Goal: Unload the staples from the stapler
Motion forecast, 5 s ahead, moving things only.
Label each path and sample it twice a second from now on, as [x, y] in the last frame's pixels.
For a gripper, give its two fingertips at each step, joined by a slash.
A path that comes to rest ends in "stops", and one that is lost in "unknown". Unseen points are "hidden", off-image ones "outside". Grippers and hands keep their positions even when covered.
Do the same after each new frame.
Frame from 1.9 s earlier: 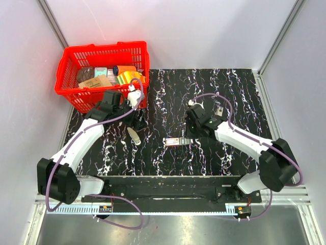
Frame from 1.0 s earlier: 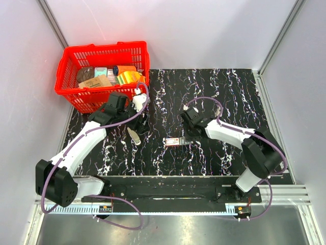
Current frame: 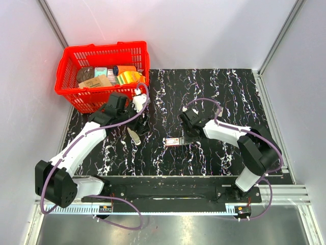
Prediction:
left gripper: [149, 130]/[140, 134] [151, 132]/[142, 137] [156, 137]/[147, 141] [162, 142]/[153, 146] [164, 144]/[155, 149] stops
right gripper: [185, 141]/[188, 142] [185, 141]/[188, 142] [194, 135]/[198, 136] [195, 137]/[197, 139] [195, 138]/[197, 140] [193, 139]/[195, 141] [191, 139]/[193, 142] [190, 139]/[192, 142] [190, 138]/[192, 140] [189, 139]/[191, 141] [187, 140]/[190, 142]

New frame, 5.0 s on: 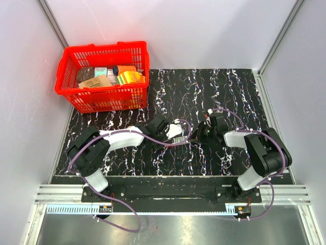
left gripper: [165, 146]/[156, 150] [165, 145]/[156, 149] [165, 144]/[157, 149] [163, 143]/[156, 148] [164, 141]/[156, 146] [164, 146]/[155, 151] [168, 141]/[160, 146] [170, 139]/[161, 144] [170, 139]/[161, 144] [171, 131]/[162, 137] [171, 128]/[163, 133]
right gripper: [187, 140]/[190, 142] [187, 140]/[189, 142] [187, 140]/[190, 142] [186, 139]/[189, 141] [187, 142]/[189, 144] [189, 132]/[192, 134] [183, 134]/[186, 136] [178, 138]/[182, 140] [182, 142]/[185, 144] [185, 142]/[185, 147] [175, 142]/[175, 151]

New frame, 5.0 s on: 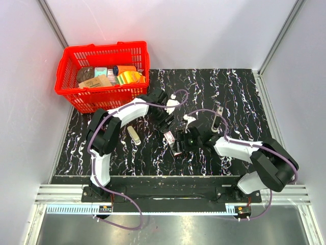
right gripper: [174, 142]/[174, 151] [167, 140]/[170, 154] [166, 140]/[171, 154] [167, 141]/[173, 154] stops

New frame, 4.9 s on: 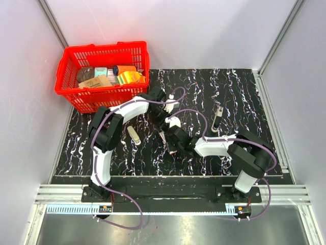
left gripper: [166, 129]/[159, 131] [166, 130]/[160, 132] [167, 130]/[161, 132] [166, 131]/[160, 132] [165, 132]/[160, 132] [165, 134]/[159, 133] [166, 135]/[159, 134] [166, 135]/[159, 134] [166, 135]/[159, 134] [166, 136]/[160, 134] [167, 138]/[161, 136]
right gripper: [167, 143]/[170, 152] [167, 143]/[170, 152] [167, 143]/[170, 152] [169, 145]/[171, 154] [182, 153]/[182, 162] [184, 158]/[186, 165] [178, 157]/[181, 160] [178, 155]/[180, 157] [178, 153]/[180, 155] [177, 151]/[179, 153] [176, 150]/[178, 152]

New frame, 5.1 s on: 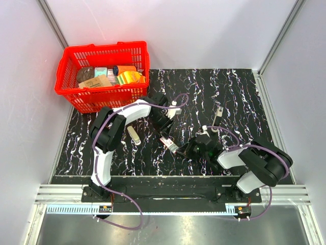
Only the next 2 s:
left gripper: [168, 138]/[161, 136] [168, 139]/[161, 136] [168, 139]/[161, 136] [168, 140]/[161, 138] [167, 145]/[159, 140]
right gripper: [176, 150]/[178, 152] [172, 148]/[174, 150] [170, 148]/[172, 150] [171, 146]/[173, 149] [179, 142]/[181, 145]

